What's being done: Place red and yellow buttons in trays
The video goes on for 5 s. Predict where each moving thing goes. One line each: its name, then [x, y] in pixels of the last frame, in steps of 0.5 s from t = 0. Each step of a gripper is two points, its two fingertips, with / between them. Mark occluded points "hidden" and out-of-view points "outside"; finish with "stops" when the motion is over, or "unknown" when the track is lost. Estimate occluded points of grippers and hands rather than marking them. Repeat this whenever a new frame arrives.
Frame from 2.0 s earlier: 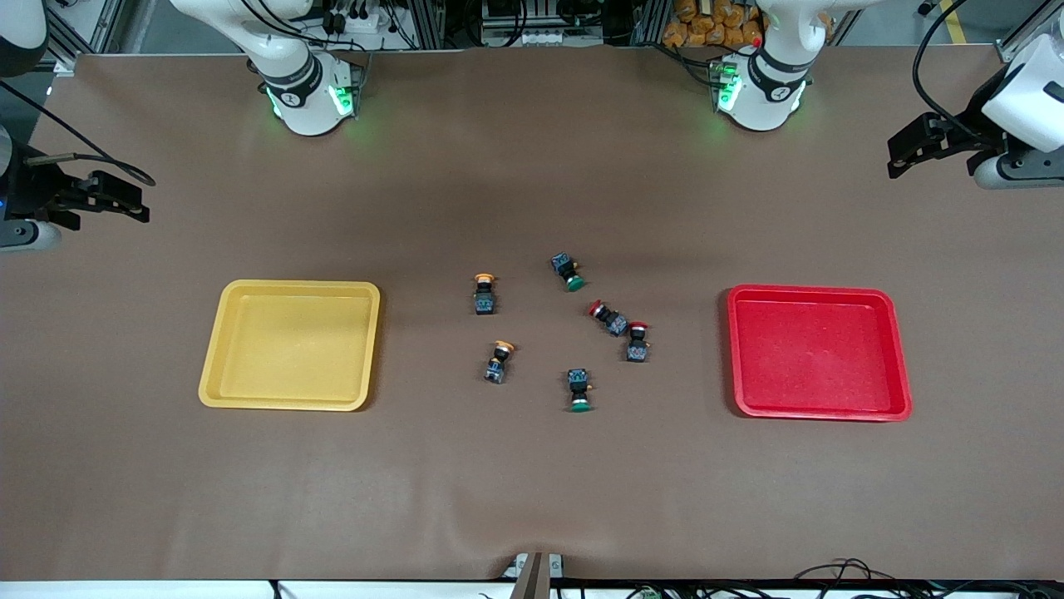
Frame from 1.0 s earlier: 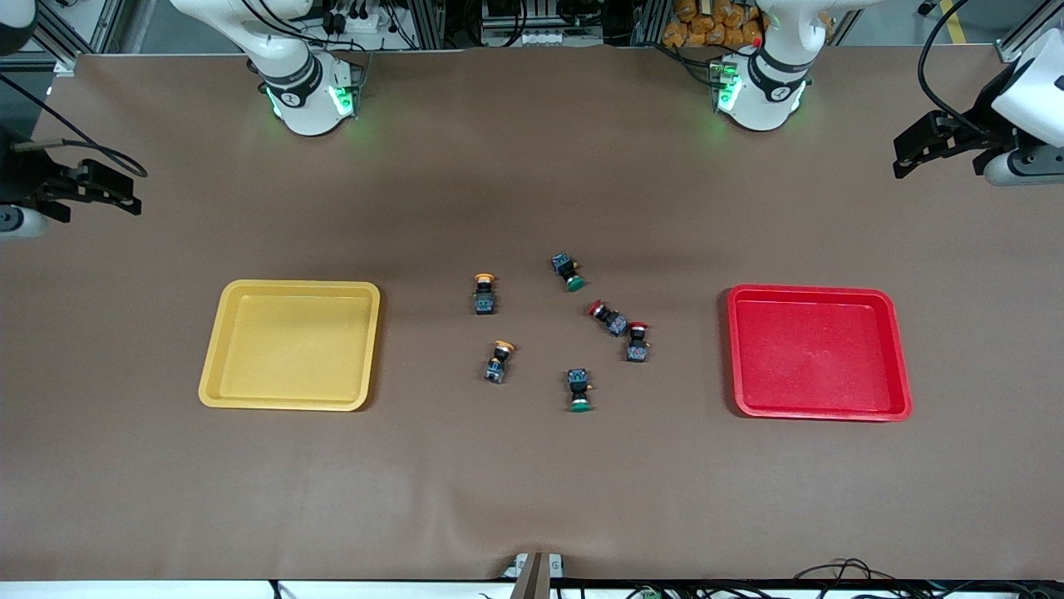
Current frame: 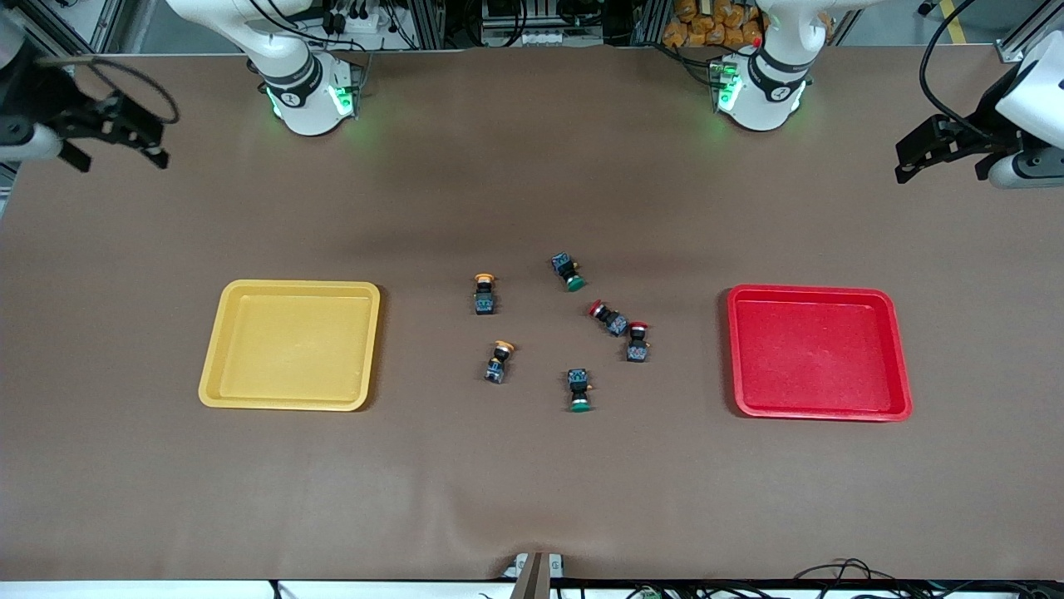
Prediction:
yellow-capped push button: [484, 295] [484, 295] [484, 295] [484, 295] [484, 295] hidden hidden hidden [436, 273] [298, 201] [163, 215]
robot's left gripper: [901, 179]/[974, 175] [893, 205]/[963, 202] [876, 227]/[943, 225] [832, 263]/[891, 263] [757, 305]/[811, 307] [690, 341]/[738, 341] [651, 353]/[696, 349] [631, 360]/[673, 355] [619, 361]/[661, 356] stops
robot's right gripper: [92, 166]/[164, 163] [204, 156]/[275, 157] [311, 168]/[379, 173] [376, 228]/[436, 235] [431, 284]/[480, 290] [456, 308]/[499, 311] [460, 301]/[498, 304] [470, 296]/[489, 297] [435, 283]/[457, 287] [281, 206]/[309, 209] [155, 221]/[183, 223]

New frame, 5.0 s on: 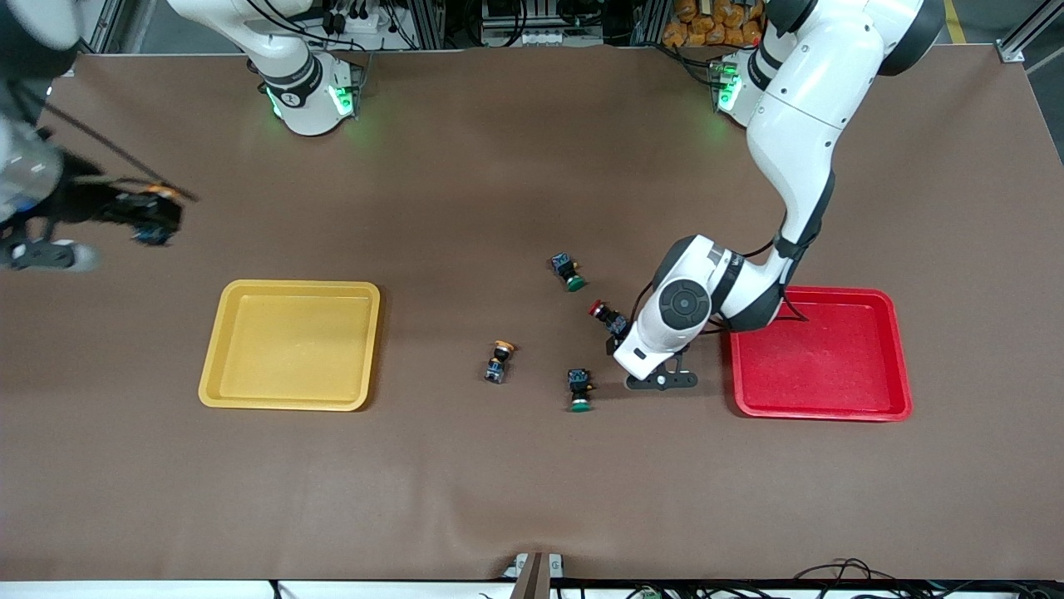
yellow-capped push button: [155, 216] [191, 265] [227, 313] [244, 334] [250, 336] [255, 338] hidden [256, 338] stops
robot's left gripper: [619, 353]/[662, 351] [621, 350]/[654, 348] [649, 345]/[670, 343] [748, 337]/[773, 337] [854, 337]/[878, 341] [846, 351]/[868, 354] [833, 353]/[853, 355] [831, 353]/[875, 360] [772, 332]/[819, 328] [699, 329]/[739, 305] [633, 331]/[665, 301]
robot's right gripper: [148, 225]/[176, 226] [133, 286]/[157, 285] [216, 329]/[237, 327] [243, 339]/[262, 337] [236, 339]/[268, 335] [198, 330]/[245, 325] [300, 335]/[350, 344] [447, 370]/[489, 386] [470, 373]/[511, 387] [482, 375]/[503, 382] [467, 370]/[482, 376]

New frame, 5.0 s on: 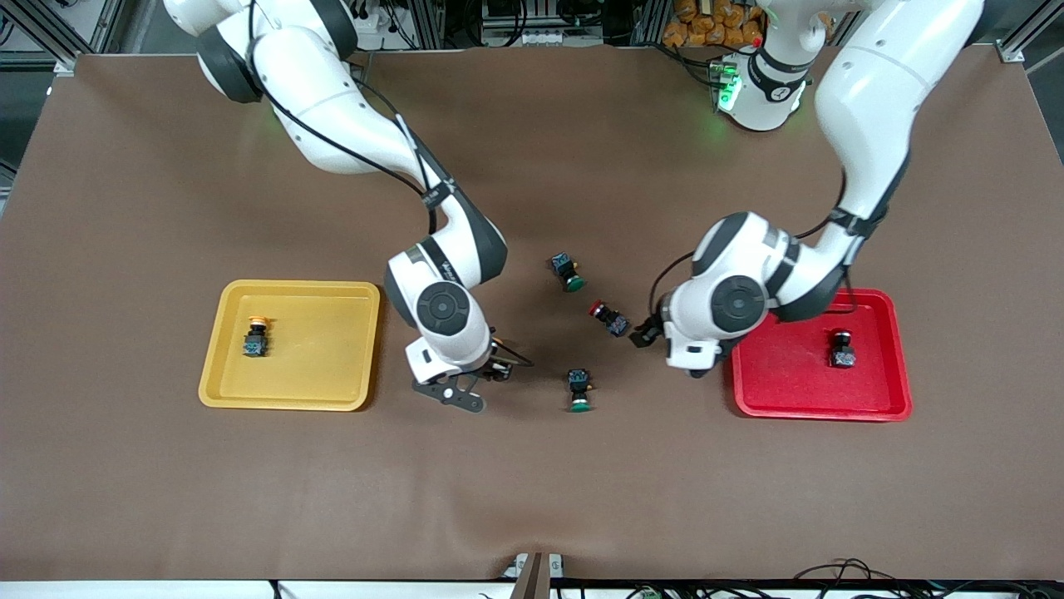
yellow-capped push button: [499, 363] [387, 303] [255, 234] [278, 288] [309, 327] stops
red-capped push button: [609, 318] [609, 318] [609, 318] [609, 318] [609, 318] hidden hidden [788, 338] hidden [791, 346] [791, 346]
robot's left gripper: [637, 331]/[670, 301] [616, 334]/[644, 302] [606, 336]/[632, 303] [597, 334]/[620, 305] [604, 330]/[616, 315] [638, 325]/[656, 314] [729, 334]/[753, 332] [780, 347]/[802, 350] [778, 346]/[799, 349] [788, 349]/[833, 356] [838, 286]/[900, 289]
robot's right gripper: [471, 371]/[486, 376] [377, 325]/[396, 331] [244, 257]/[265, 259] [267, 306]/[285, 307] [301, 342]/[317, 341] [294, 345]/[311, 345] [258, 327]/[304, 325] [128, 250]/[185, 247] [80, 237]/[144, 234] [67, 240]/[132, 237] [59, 243]/[126, 235]

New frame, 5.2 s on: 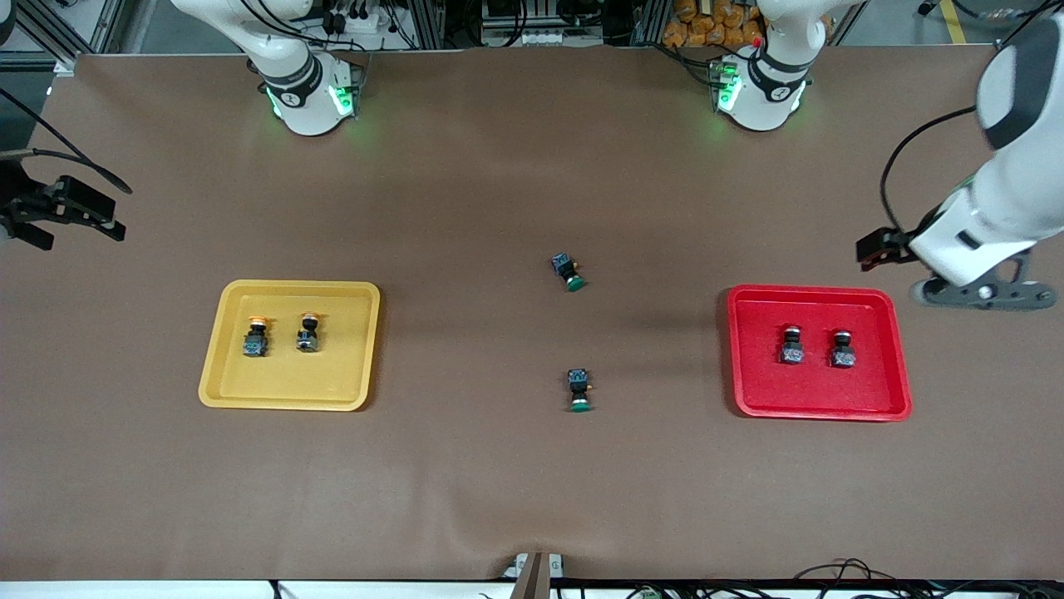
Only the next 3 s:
robot's left gripper: [867, 265]/[935, 268] [900, 233]/[975, 233] [889, 233]/[961, 234] [891, 226]/[966, 226] [912, 216]/[984, 214] [909, 195]/[979, 192] [898, 198]/[968, 196]
robot's right gripper: [54, 243]/[121, 235] [60, 246]/[126, 237] [64, 246]/[130, 239] [56, 246]/[122, 240] [55, 246]/[122, 240] [55, 237]/[121, 230] [57, 219]/[123, 212]

